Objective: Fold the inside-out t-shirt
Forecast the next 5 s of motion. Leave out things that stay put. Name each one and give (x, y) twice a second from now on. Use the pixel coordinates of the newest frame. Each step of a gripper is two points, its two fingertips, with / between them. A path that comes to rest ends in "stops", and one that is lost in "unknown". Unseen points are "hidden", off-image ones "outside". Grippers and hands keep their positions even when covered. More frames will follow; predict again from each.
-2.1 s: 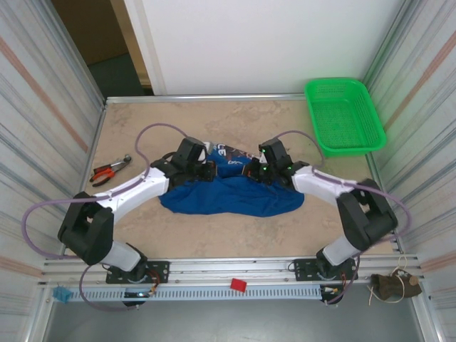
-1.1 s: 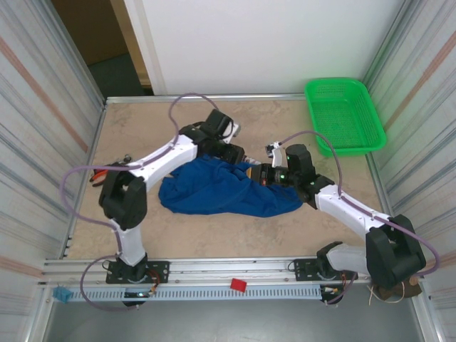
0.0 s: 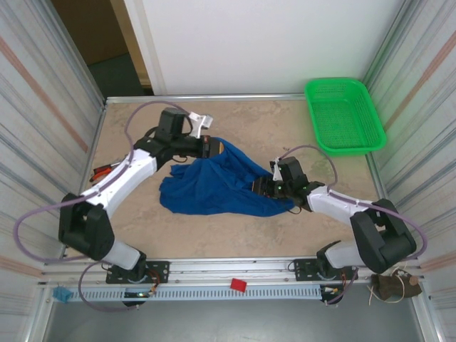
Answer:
blue t-shirt: (223, 185) (225, 184) (226, 183) (233, 181) (237, 185) (237, 186) stops
robot's left gripper: (224, 149)/(224, 149) (230, 150)/(230, 150) (234, 153)/(234, 153) (209, 140)/(213, 138) (217, 158)/(224, 162) (219, 169)/(229, 173) (246, 165)/(246, 165) (236, 143)/(236, 143) (226, 145)/(235, 145) (215, 155)/(228, 154) (222, 154)/(231, 153)
robot's right gripper: (254, 186)/(261, 188) (244, 164)/(257, 162) (240, 161)/(242, 161) (251, 160)/(251, 160) (249, 163)/(249, 163) (250, 162)/(250, 162) (255, 164)/(255, 164) (261, 158)/(269, 161) (267, 161)/(278, 163) (258, 169)/(270, 171) (246, 177)/(258, 179)

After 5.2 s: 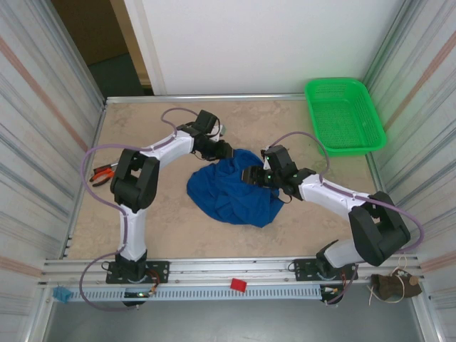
robot's left gripper: (224, 157)/(231, 157) (235, 146)/(235, 146) (242, 140)/(242, 140) (241, 139)/(241, 139) (222, 146)/(226, 141) (229, 151)/(239, 155) (233, 156)/(242, 161) (234, 150)/(234, 150) (231, 145)/(231, 145) (240, 143)/(240, 143) (224, 137)/(224, 137)
robot's right gripper: (245, 176)/(257, 177) (253, 182)/(265, 185) (261, 156)/(274, 157) (248, 164)/(248, 164) (257, 156)/(257, 156) (254, 157)/(254, 157) (254, 158)/(254, 158) (263, 162)/(263, 162) (263, 163)/(270, 164) (254, 152)/(265, 148) (261, 148)/(261, 148)

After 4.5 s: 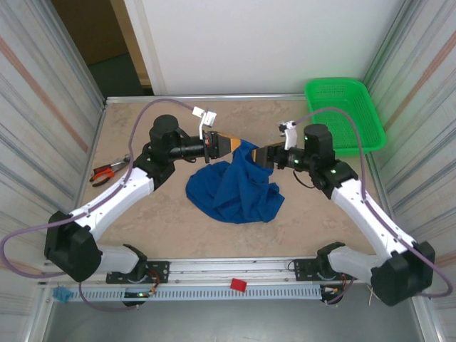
robot's left gripper: (240, 143)/(240, 143) (223, 138)/(224, 138) (213, 147)/(222, 150) (239, 174)/(249, 172) (245, 174)/(254, 164) (239, 151)/(239, 151) (228, 119)/(228, 119) (233, 125)/(233, 125) (228, 128)/(228, 128) stops
robot's right gripper: (253, 152)/(265, 148) (262, 148)/(262, 148) (257, 155)/(257, 154) (259, 147)/(259, 147) (256, 148)/(256, 148) (255, 152)/(255, 152) (260, 145)/(269, 146) (238, 151)/(251, 146) (238, 151)/(248, 147) (239, 147)/(248, 143) (237, 148)/(237, 148)

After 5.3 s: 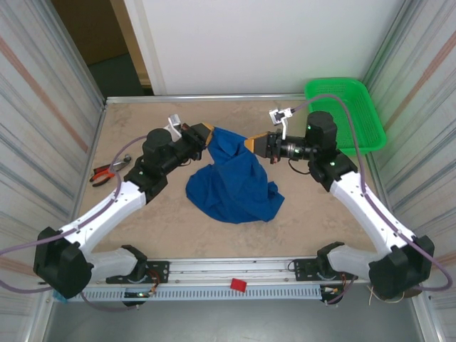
robot's left gripper: (212, 128)/(212, 128) (202, 140)/(208, 133) (221, 158)/(229, 153) (228, 152)/(233, 149) (234, 133)/(234, 133) (237, 124)/(237, 124) (235, 123)/(235, 123) (214, 116)/(216, 114) (218, 150)/(227, 147) (221, 156)/(231, 153) (225, 140)/(225, 140)
robot's right gripper: (246, 142)/(246, 142) (247, 149)/(247, 149) (247, 148)/(247, 148) (247, 149)/(247, 149) (249, 144)/(250, 143) (246, 156)/(256, 149) (240, 144)/(240, 144) (248, 152)/(248, 152) (250, 144)/(250, 144) (250, 143)/(250, 143) (261, 141)/(261, 141)

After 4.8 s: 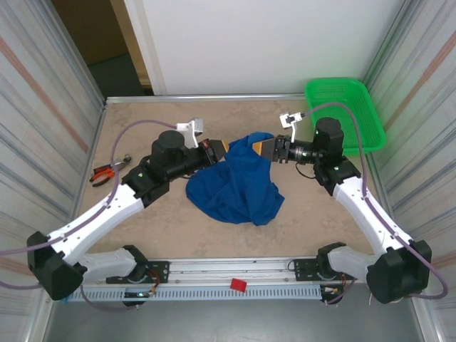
blue t-shirt: (238, 182) (236, 176) (237, 185) (237, 185) (237, 185) (236, 177) (230, 169) (225, 172) (224, 173) (236, 176) (243, 179)
robot's left gripper: (228, 146)/(228, 146) (214, 136)/(214, 136) (210, 156)/(217, 153) (221, 140)/(230, 143) (242, 141)/(247, 142) (250, 117)/(250, 117) (208, 76)/(208, 76) (194, 101)/(204, 95) (213, 205)/(229, 209) (233, 188)/(233, 188) (209, 154)/(216, 152)
robot's right gripper: (254, 145)/(257, 143) (265, 138)/(265, 138) (255, 143)/(255, 143) (254, 145)/(254, 145) (254, 146)/(254, 146) (257, 147)/(261, 144) (263, 158)/(273, 159) (261, 185)/(277, 184) (261, 198)/(272, 197) (268, 180)/(268, 180) (267, 149)/(267, 149)

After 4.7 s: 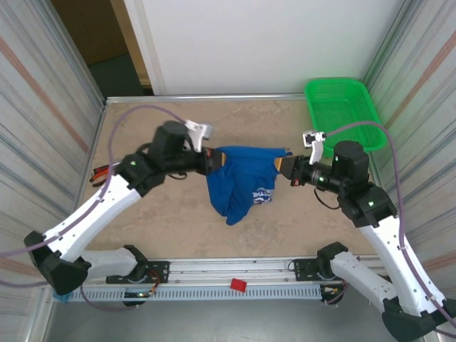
blue t-shirt: (244, 178) (242, 179) (241, 181) (239, 183) (237, 183) (235, 180) (239, 180) (248, 185) (249, 187) (249, 188) (242, 186)
robot's left gripper: (224, 158)/(225, 158) (204, 161)/(216, 158) (239, 168)/(253, 178) (254, 156)/(254, 156) (238, 135)/(238, 135) (240, 136)/(240, 136) (222, 134)/(222, 134) (204, 146)/(216, 145) (230, 148)/(242, 146) (248, 158)/(248, 158) (235, 134)/(235, 134)
robot's right gripper: (277, 160)/(277, 160) (266, 149)/(266, 149) (264, 141)/(264, 141) (268, 134)/(271, 138) (263, 148)/(274, 153) (234, 161)/(250, 155) (268, 146)/(269, 146) (262, 154)/(262, 154) (262, 154)/(262, 154) (263, 165)/(263, 165) (267, 170)/(279, 169)

